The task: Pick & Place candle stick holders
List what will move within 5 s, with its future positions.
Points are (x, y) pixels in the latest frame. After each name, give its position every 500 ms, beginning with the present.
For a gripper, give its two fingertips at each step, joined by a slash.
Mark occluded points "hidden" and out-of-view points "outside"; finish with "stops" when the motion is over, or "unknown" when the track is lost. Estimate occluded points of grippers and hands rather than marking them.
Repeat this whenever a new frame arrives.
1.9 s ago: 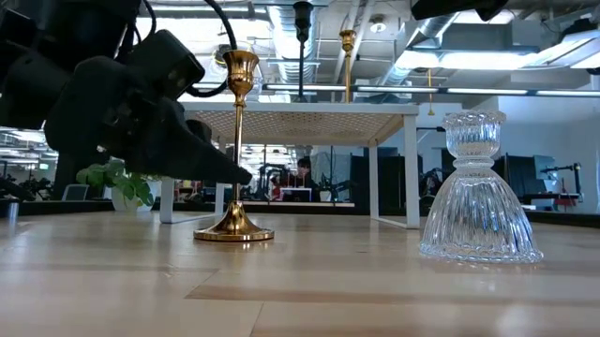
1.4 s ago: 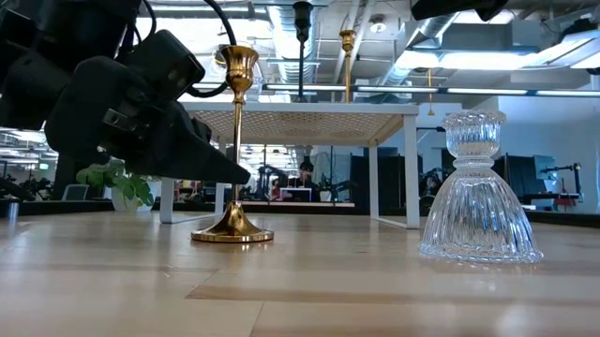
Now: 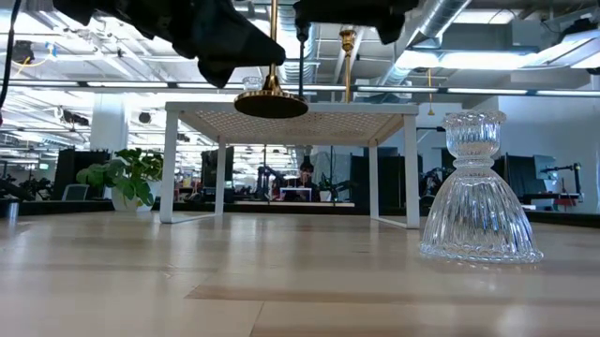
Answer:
gold candlestick holder: (273, 30) (280, 33) (290, 32) (303, 33) (352, 45) (358, 43) (367, 47) (375, 49) (367, 55) (356, 63) (357, 65)
robot's left gripper: (278, 40)/(278, 38) (281, 35)/(281, 34) (302, 32)/(301, 30) (304, 36)/(302, 29) (288, 19)/(285, 9) outside outside outside outside stops
robot's right gripper: (305, 9)/(308, 16) (285, 5)/(290, 25) (282, 4)/(284, 15) (291, 6)/(291, 7) (337, 12)/(337, 12) (347, 17)/(347, 17) (351, 28)/(351, 28) (374, 34)/(374, 34) (360, 43)/(360, 44) (346, 56)/(346, 56) (347, 60)/(348, 62)

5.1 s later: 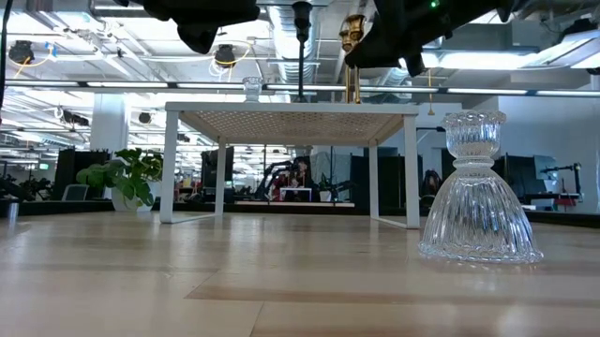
robot's left gripper: outside outside outside (282, 47)/(276, 40) (367, 84)/(364, 75) (431, 97)/(430, 79) (477, 102)/(497, 56) (478, 108)/(499, 57) (473, 113)/(499, 66) (497, 134)/(535, 95) (502, 125)/(526, 99)
robot's right gripper: (347, 62)/(349, 65) (360, 51)/(367, 60) (428, 21)/(426, 41) outside/(449, 4) stops

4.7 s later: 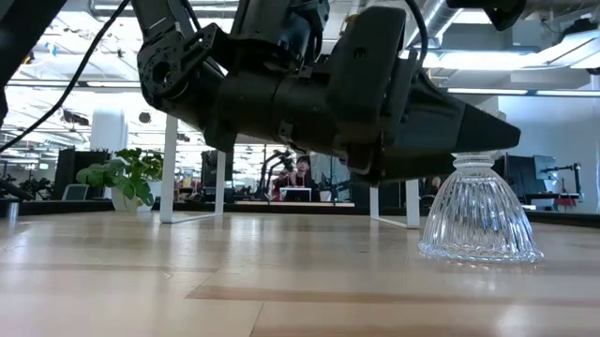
ribbed glass candlestick holder: (478, 187) (477, 186) (431, 134) (329, 44) (263, 8) (238, 42) (240, 73) (247, 81) stops
robot's left gripper: (498, 128)/(534, 89) (505, 122)/(522, 104) (461, 115)/(473, 99) outside outside (239, 40)/(244, 34) (248, 76)/(253, 70) (254, 83)/(260, 78) (253, 84)/(259, 79) stops

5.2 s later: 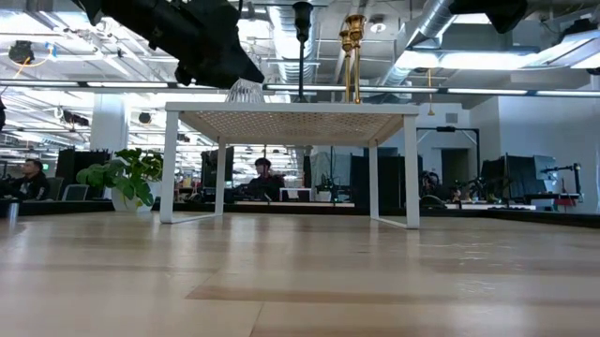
robot's left gripper: (248, 88)/(261, 79) (246, 85)/(260, 75) (242, 74)/(258, 60) (228, 24)/outside outside outside outside outside outside outside outside
robot's right gripper: (456, 0)/(452, 9) (457, 2)/(453, 11) (457, 2)/(453, 11) (458, 4)/(454, 13) (458, 4)/(454, 13) (457, 6)/(453, 12) outside outside (483, 9)/(483, 9) (501, 4)/(501, 4) (502, 8)/(502, 9)

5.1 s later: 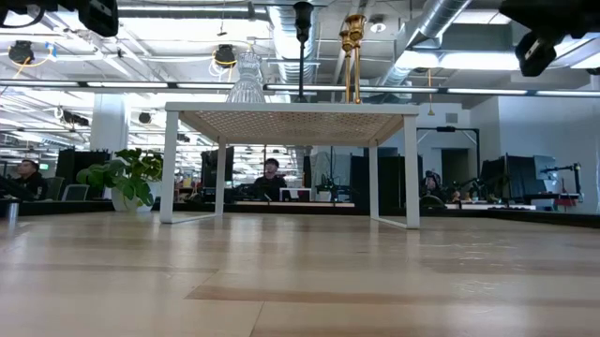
robot's left gripper: outside outside outside outside outside (123, 25)/(123, 25) (104, 12)/(103, 11) (127, 31)/(127, 31) (131, 50)/(130, 50) stops
robot's right gripper: (502, 8)/(501, 9) (496, 9)/(496, 10) (496, 10)/(495, 11) (493, 23)/(493, 23) (496, 19)/(496, 20) (496, 19)/(496, 20) (496, 19)/(496, 20) (496, 19)/(496, 20) (496, 20)/(496, 21) (493, 15)/(493, 15) (493, 15)/(493, 15)

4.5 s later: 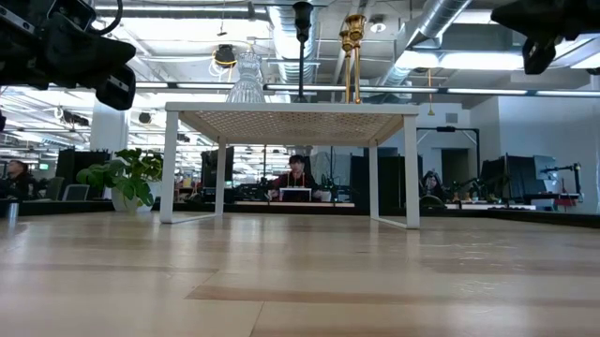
robot's right gripper: (493, 15)/(493, 15) (493, 15)/(493, 15) outside (495, 16)/(494, 16) (507, 24)/(506, 25) (505, 48)/(505, 48) (505, 59)/(504, 59) stops

